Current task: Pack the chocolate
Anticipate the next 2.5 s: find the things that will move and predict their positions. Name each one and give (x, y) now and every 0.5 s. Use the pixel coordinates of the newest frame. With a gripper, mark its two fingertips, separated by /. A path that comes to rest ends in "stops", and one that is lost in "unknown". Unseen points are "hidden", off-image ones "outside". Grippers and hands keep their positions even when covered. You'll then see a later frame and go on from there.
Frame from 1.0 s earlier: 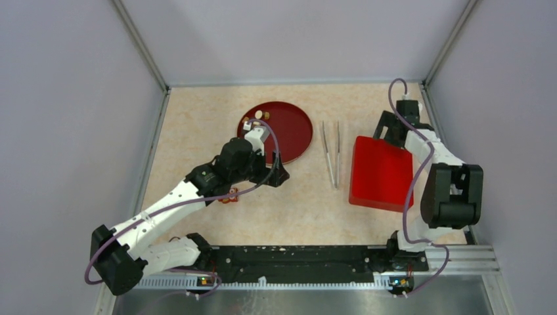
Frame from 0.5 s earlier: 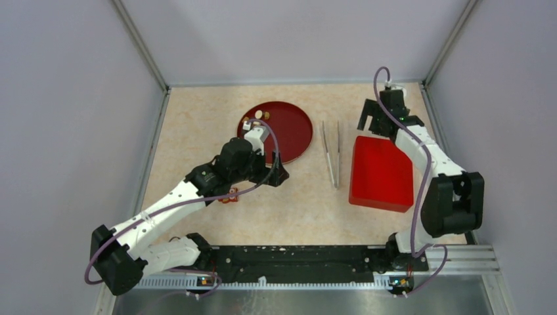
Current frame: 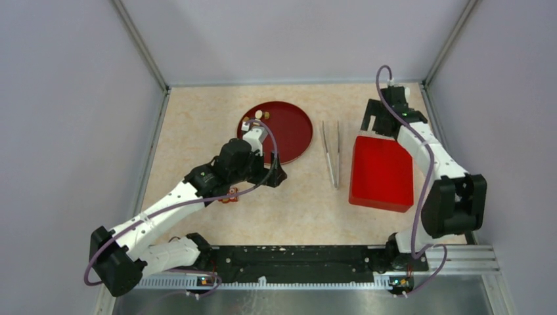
robot's left gripper: (264, 170)/(286, 175) (260, 167)/(282, 172) (258, 170)/(280, 175) (257, 171)/(280, 176) (255, 164)/(278, 169) (240, 144)/(265, 146)
robot's right gripper: (367, 128)/(392, 133) (377, 146)/(404, 154) (382, 164)/(407, 178) (390, 154)/(412, 171) (385, 168)/(405, 184) (408, 110)/(435, 127)

